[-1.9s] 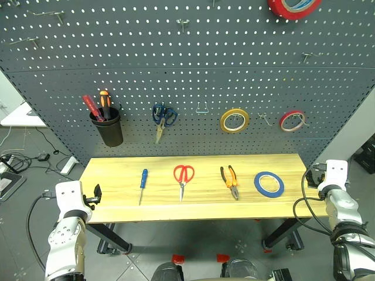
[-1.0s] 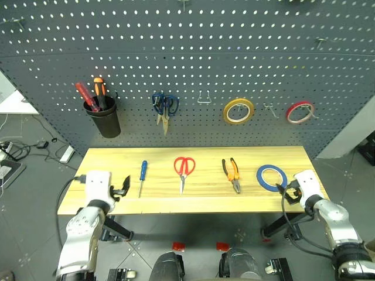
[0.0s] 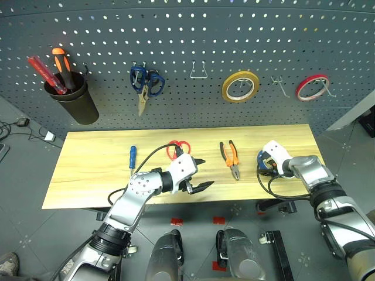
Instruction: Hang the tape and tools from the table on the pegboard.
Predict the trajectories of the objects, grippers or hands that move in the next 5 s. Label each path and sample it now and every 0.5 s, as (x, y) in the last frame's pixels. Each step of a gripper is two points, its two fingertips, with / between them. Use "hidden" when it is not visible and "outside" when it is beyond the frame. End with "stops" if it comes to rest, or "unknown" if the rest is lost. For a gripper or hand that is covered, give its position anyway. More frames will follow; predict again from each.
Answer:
blue tape roll: (270, 161) (284, 146) (297, 131) (290, 100) (282, 92) (281, 89) (279, 86) (279, 85) (276, 84) (279, 85) (279, 85)
orange and black pliers: (231, 159) (230, 159) (229, 158) (228, 158) (228, 157) (229, 155) (230, 154) (231, 153) (217, 115) (201, 38) (198, 30)
red-handled scissors: (178, 157) (176, 157) (174, 156) (174, 158) (174, 157) (174, 154) (174, 152) stops
left gripper: (206, 161)/(214, 181) (212, 151)/(222, 172) (218, 141)/(229, 163) (213, 117)/(229, 136) (203, 119)/(219, 136) (190, 131)/(205, 148) (176, 143)/(190, 160) (175, 146)/(189, 163) (162, 132)/(180, 149) (146, 120)/(167, 135) (148, 117)/(169, 131)
right gripper: (259, 171)/(265, 163) (270, 157)/(276, 152) (281, 144)/(286, 140) (274, 116)/(279, 113) (259, 120)/(266, 117) (242, 136)/(253, 133) (225, 152)/(239, 149) (227, 155)/(234, 154) (215, 123)/(221, 122) (198, 52)/(204, 50) (190, 45)/(201, 44)

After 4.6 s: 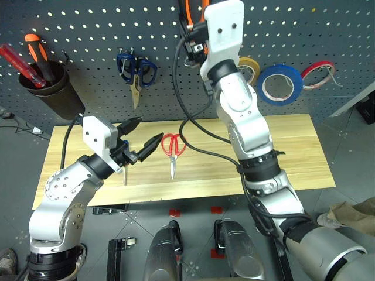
blue tape roll: (279, 85) (279, 85) (279, 85) (282, 86) (280, 86) (280, 87) (279, 90) stops
orange and black pliers: (197, 21) (198, 32) (198, 44) (206, 49) (206, 50) (206, 51) (208, 55) (206, 60) stops
red-handled scissors: (173, 150) (174, 150) (175, 150) (177, 150) (176, 150) (176, 150) (179, 152) (178, 155) (174, 155) (166, 148) (154, 110)
left gripper: (142, 118)/(164, 133) (149, 117)/(170, 131) (156, 116)/(177, 129) (157, 128)/(179, 140) (160, 158)/(183, 165) (168, 162)/(181, 165) (173, 163)/(185, 165) (174, 163)/(180, 165) (170, 164)/(173, 164) (160, 158)/(164, 159) (143, 126)/(148, 127)
right gripper: (194, 36)/(200, 35) (189, 48)/(201, 46) (184, 59)/(202, 57) (185, 95)/(208, 89) (197, 150)/(216, 136) (201, 163)/(219, 148) (204, 162)/(221, 148) (203, 164)/(220, 149) (197, 174)/(211, 151) (193, 178)/(205, 149) (200, 157)/(216, 130)

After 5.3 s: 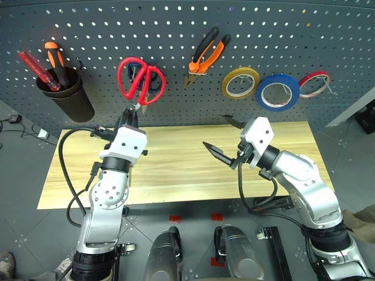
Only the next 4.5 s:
blue tape roll: (277, 93) (276, 92) (274, 92) (277, 89) (280, 86) (280, 87) (276, 92) (271, 97) (267, 98) (262, 100)
orange and black pliers: (206, 57) (204, 57) (202, 57) (203, 53) (205, 48) (205, 49) (204, 56) (204, 63) (200, 65) (196, 68)
red-handled scissors: (140, 90) (139, 91) (138, 93) (137, 88) (136, 83) (137, 83) (139, 87) (142, 92) (142, 94) (141, 97)
blue screwdriver: (129, 162) (129, 162) (128, 163) (128, 161) (127, 158) (112, 137) (75, 86) (38, 35) (59, 58) hidden
left gripper: (128, 108)/(134, 109) (128, 129)/(146, 132) (128, 150)/(158, 155) (122, 159)/(146, 162) (120, 157)/(135, 158) (109, 135)/(115, 134) (72, 80)/(79, 80) (35, 26)/(43, 25) (34, 40)/(56, 42) (31, 49)/(67, 53)
right gripper: (203, 142)/(221, 115) (198, 142)/(218, 117) (193, 143)/(215, 119) (185, 154)/(202, 132) (178, 156)/(195, 134) (174, 152)/(191, 129) (170, 140)/(189, 116) (167, 128)/(188, 103) (161, 124)/(182, 97) (161, 123)/(182, 97)

